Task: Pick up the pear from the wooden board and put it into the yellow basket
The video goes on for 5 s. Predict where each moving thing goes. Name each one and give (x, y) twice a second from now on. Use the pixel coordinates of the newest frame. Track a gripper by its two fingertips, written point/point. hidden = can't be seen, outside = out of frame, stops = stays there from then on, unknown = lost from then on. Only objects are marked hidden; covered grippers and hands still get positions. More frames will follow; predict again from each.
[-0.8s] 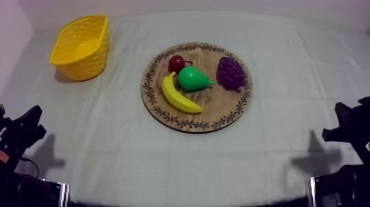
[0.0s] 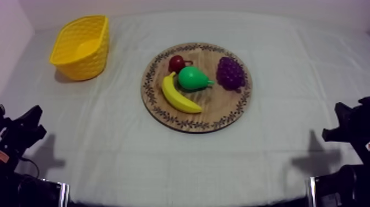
robot's left gripper: (40, 110)/(40, 110) (37, 98)/(37, 98) (31, 30)/(31, 30) outside (167, 19)/(168, 20) (163, 50)/(163, 50) (156, 56)/(166, 82) (162, 54)/(177, 93) (173, 64)/(187, 98) (179, 62)/(192, 94) (179, 74)/(187, 100)

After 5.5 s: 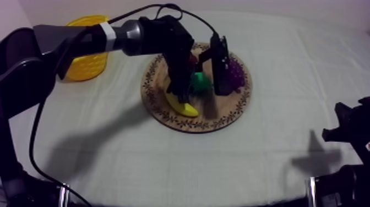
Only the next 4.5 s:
green pear: (195, 83) hidden hidden (71, 17) (75, 39) (77, 52) (78, 63) stops
dark red cherry: (189, 61) (182, 61) (175, 61) stops
robot's left gripper: (182, 76)/(188, 99) (179, 61)/(187, 83) outside/(139, 13) (59, 29)/(77, 36) (65, 51)/(83, 56) (60, 47)/(80, 51) (40, 48)/(43, 47) (37, 82)/(37, 81) (37, 104)/(43, 104) (39, 108)/(40, 108)

